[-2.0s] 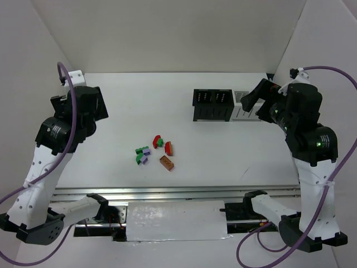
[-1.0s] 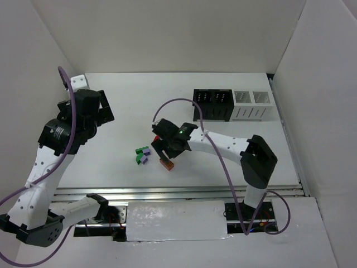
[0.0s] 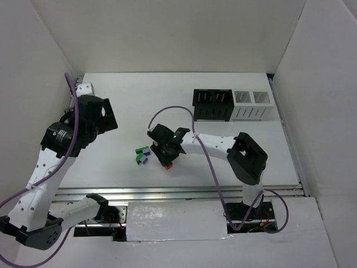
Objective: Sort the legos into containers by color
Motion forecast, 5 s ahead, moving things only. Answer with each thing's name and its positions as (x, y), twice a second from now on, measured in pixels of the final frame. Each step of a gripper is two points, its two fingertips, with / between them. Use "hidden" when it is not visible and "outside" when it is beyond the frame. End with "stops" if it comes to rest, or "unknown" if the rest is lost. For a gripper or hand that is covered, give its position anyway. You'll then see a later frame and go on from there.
large brown lego plate: (166, 162) (174, 130) (176, 131) (177, 132) (178, 131) (182, 132) (183, 131) (187, 127) (196, 103) (205, 95) (209, 94)
red rectangular lego brick: (166, 163) (171, 132) (172, 133) (173, 133) (174, 132) (177, 133) (178, 132) (177, 129) (168, 123) (161, 123) (158, 123)
robot's left gripper: (88, 126)/(112, 119) (135, 115)/(150, 120) (161, 116)/(163, 124) (167, 121)/(167, 128) (171, 124)/(171, 127) (175, 125)/(175, 128) (176, 123)/(176, 127) (176, 122)/(176, 125) (163, 116)/(166, 119) (154, 114)/(159, 117) (153, 117)/(157, 120)
robot's right gripper: (163, 164)/(169, 160) (168, 132)/(172, 130) (171, 135)/(171, 131) (172, 134)/(172, 131) (173, 133)/(172, 130) (180, 126)/(180, 122) (182, 129)/(181, 124) (185, 127)/(184, 123) (198, 91)/(202, 91) (207, 87)/(213, 89) (205, 89)/(212, 91)

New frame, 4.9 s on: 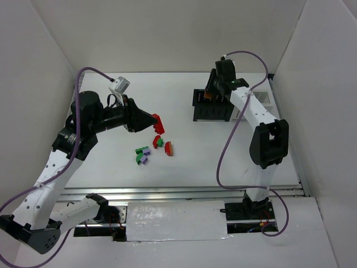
red rectangular lego brick: (158, 124) (159, 122) (193, 99) (215, 95) (220, 97) hidden hidden hidden hidden hidden hidden
red curved-top lego brick: (168, 149) (168, 149) (168, 149) (168, 149) (168, 149) (168, 149) (168, 149) (168, 149) (170, 147) (170, 131) (175, 131)
robot's left gripper: (153, 117)/(157, 120) (154, 115)/(159, 118) (189, 90)/(194, 91) (213, 89)/(218, 91) (219, 85)/(227, 87) (207, 80)/(223, 82) (107, 78)/(128, 69) (100, 122)/(121, 116) (105, 124)/(125, 118) (143, 126)/(157, 119) (172, 130)/(180, 123)
robot's right gripper: (207, 88)/(213, 90) (199, 88)/(214, 93) (243, 99)/(255, 114) (243, 133)/(256, 147) (240, 140)/(253, 152) (233, 138)/(248, 149) (185, 145)/(203, 146) (162, 148)/(176, 145) (169, 155)/(177, 153) (169, 139)/(177, 137) (174, 137)/(182, 135)

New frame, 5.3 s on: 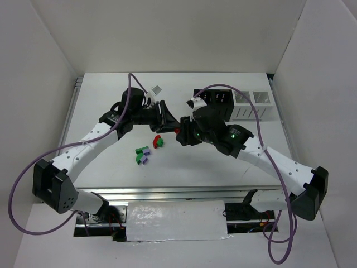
red curved-top lego brick: (178, 131) (185, 131) (185, 131) (187, 132) (183, 130) (174, 122) (169, 121) (165, 123) (167, 121) (169, 121) (179, 115)
thin brown lego plate: hidden (188, 130) (189, 129) (190, 130) (194, 128) (205, 110) (209, 94) (204, 96) hidden hidden hidden
robot's left gripper: (177, 130)/(182, 126) (182, 124)/(185, 124) (183, 124)/(182, 126) (187, 127)/(185, 129) (187, 126)/(186, 129) (171, 117)/(172, 119) (164, 116)/(167, 119) (161, 118)/(165, 121) (162, 118)/(165, 120) (168, 117)/(170, 119) (169, 114)/(170, 117)
robot's right gripper: (176, 137)/(185, 135) (187, 129)/(197, 126) (191, 139)/(191, 132) (189, 133)/(189, 129) (191, 131)/(191, 127) (200, 110)/(203, 109) (209, 87)/(215, 89) (203, 92)/(210, 95) (190, 94)/(202, 98) (176, 127)/(172, 120) (166, 128)/(164, 123)

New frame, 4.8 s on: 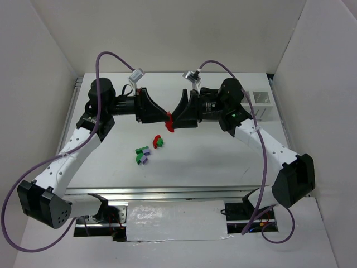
red curved-top lego brick: (170, 122) (189, 107) (209, 91) (223, 95) hidden hidden hidden hidden hidden hidden hidden
red rounded lego piece: (156, 141) (156, 141) (156, 141) (156, 141) (156, 141) (156, 141) (155, 140) (161, 139) (176, 124) (182, 120) (181, 122)
small green lego brick: (160, 143) (160, 143) (160, 143) (160, 143) (160, 143) (160, 143) (159, 141) (165, 140) (179, 128) (184, 126) (184, 128)
robot's left gripper: (169, 115)/(169, 118) (168, 113)/(170, 116) (140, 113)/(156, 109) (132, 122)/(150, 118) (134, 125)/(152, 122) (145, 141)/(162, 142) (151, 139)/(161, 141) (158, 139)/(166, 141) (176, 121)/(182, 126) (178, 124)/(183, 129) (178, 126)/(183, 132)
robot's right gripper: (171, 126)/(167, 121) (162, 127)/(163, 124) (204, 87)/(210, 90) (221, 95)/(227, 98) (216, 93)/(230, 100) (201, 101)/(217, 107) (202, 114)/(218, 119) (201, 115)/(216, 121) (189, 124)/(198, 130) (187, 118)/(194, 123) (179, 120)/(188, 124)

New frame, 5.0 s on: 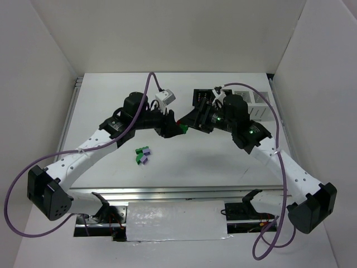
red rounded lego piece: (181, 122) (181, 122) (180, 124) (177, 124) (176, 124) (179, 123) (188, 131) (189, 134) (190, 134) (178, 121) (168, 112)
small green lego brick: (184, 128) (183, 128) hidden hidden (179, 129) hidden (192, 136) (193, 138) (193, 137) (210, 118) hidden
robot's left gripper: (178, 126)/(183, 131) (177, 125)/(183, 131) (176, 127)/(182, 133) (173, 128)/(179, 133) (172, 127)/(178, 133) (173, 122)/(184, 133) (179, 118)/(187, 131) (188, 132)/(189, 138) (189, 131)/(190, 136) (172, 112)/(175, 114) (166, 112)/(170, 114)
robot's right gripper: (180, 120)/(188, 124) (180, 122)/(191, 125) (178, 127)/(184, 128) (174, 127)/(179, 128) (174, 127)/(179, 127) (177, 125)/(181, 125) (192, 131)/(194, 128) (193, 134)/(193, 130) (194, 134)/(194, 129) (196, 127)/(197, 123) (237, 92)/(244, 96)

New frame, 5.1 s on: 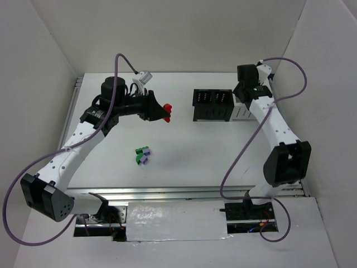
red rounded lego piece: (167, 113) (165, 114) (183, 100) (213, 91) (226, 81) (224, 92) hidden hidden hidden hidden hidden
robot's left gripper: (164, 112)/(169, 114) (160, 115)/(165, 118) (179, 98)/(185, 101) (210, 90)/(215, 91) (223, 80)/(229, 82) (216, 86)/(227, 88) (199, 83)/(215, 84) (125, 122)/(144, 115) (128, 157)/(146, 154) (133, 161)/(149, 161) (139, 159)/(149, 160)
robot's right gripper: (241, 91)/(247, 95) (243, 88)/(252, 94) (241, 85)/(255, 95) (250, 105)/(265, 119) (247, 120)/(263, 134) (247, 121)/(262, 134) (241, 120)/(256, 133) (199, 126)/(218, 132) (188, 129)/(206, 132) (187, 131)/(205, 134) (187, 132)/(205, 134)

